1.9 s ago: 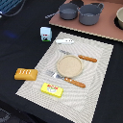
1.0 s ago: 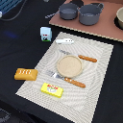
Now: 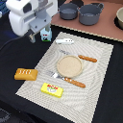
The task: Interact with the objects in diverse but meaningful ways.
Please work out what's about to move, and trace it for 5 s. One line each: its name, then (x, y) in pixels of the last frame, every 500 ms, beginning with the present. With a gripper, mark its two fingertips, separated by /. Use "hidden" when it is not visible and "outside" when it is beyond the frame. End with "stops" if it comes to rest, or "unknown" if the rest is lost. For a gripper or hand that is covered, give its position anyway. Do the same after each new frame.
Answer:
gripper: (33, 36)/(45, 26) (23, 49)/(38, 39) (17, 58)/(31, 47) (16, 65)/(26, 52) (20, 67)/(30, 54) (23, 72)/(28, 58) (21, 76)/(27, 62) (23, 79)/(29, 65) (24, 80)/(29, 68) (27, 77)/(30, 69) (41, 67)/(43, 58)

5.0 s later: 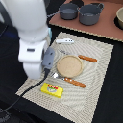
toy bread loaf: hidden (53, 52) (65, 52) (68, 56) (69, 61) (71, 64) (73, 65) stops
gripper: (41, 67)/(43, 58) (58, 53)/(59, 44) (68, 53)/(69, 45) (72, 59)/(73, 50) (70, 63)/(72, 54) (73, 68)/(74, 60) (75, 67)/(77, 54) (86, 52)/(84, 38) (85, 35)/(82, 22) (77, 34)/(74, 22) (71, 37)/(70, 25)

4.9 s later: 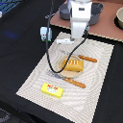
white toy fish: (65, 41) (65, 41) (65, 41) (65, 41) (65, 41) (63, 44) (66, 34) (72, 27) (73, 27) (65, 38) (52, 50)
gripper: (72, 36)/(71, 24) (66, 38)/(66, 26) (62, 39)/(64, 29) (62, 42)/(65, 32) (61, 44)/(65, 34) (61, 45)/(63, 39) (64, 35)/(66, 31) (71, 21)/(72, 18) (72, 26)/(73, 23) (62, 38)/(64, 34) (49, 51)/(52, 47)

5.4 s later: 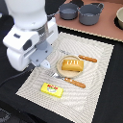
white toy fish: (42, 61) (33, 75) (30, 84) (35, 85) (35, 86) (35, 86) (35, 86) (35, 86) (35, 86) (35, 86) hidden
yellow butter box: (52, 90) (52, 90) (52, 90) (55, 90) stops
gripper: (38, 61)/(42, 57) (26, 76)/(31, 72) (25, 84)/(31, 80) (31, 85)/(36, 81) (32, 86)/(38, 80) (26, 91)/(43, 77) (38, 82)/(55, 68) (51, 81)/(63, 66) (53, 86)/(64, 70) (52, 89)/(63, 73) (50, 92)/(61, 76)

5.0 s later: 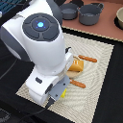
yellow butter box: (55, 90) (55, 90) (55, 91) (54, 93) (54, 96) (66, 79) (78, 61) (90, 44) (95, 35) (92, 33) (88, 38)
gripper: (50, 92)/(61, 76) (46, 95)/(58, 80) (46, 97)/(57, 82) (46, 96)/(51, 90) (51, 95)/(56, 88) (67, 74)/(72, 67) (84, 56)/(88, 49) (91, 44)/(94, 38) (94, 35)/(95, 29) (91, 33)/(91, 28) (87, 39)/(86, 34)

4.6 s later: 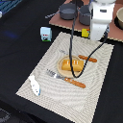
yellow butter box: (91, 33) (87, 39) (85, 43) (85, 45) stops
gripper: (90, 34)/(90, 29) (86, 40)/(85, 35) (85, 43)/(83, 36) (87, 43)/(82, 32) (82, 39)/(76, 28) (74, 40)/(71, 29) (68, 39)/(68, 28) (62, 35)/(68, 25) (56, 32)/(69, 25) (54, 29)/(70, 27) (49, 23)/(66, 22)

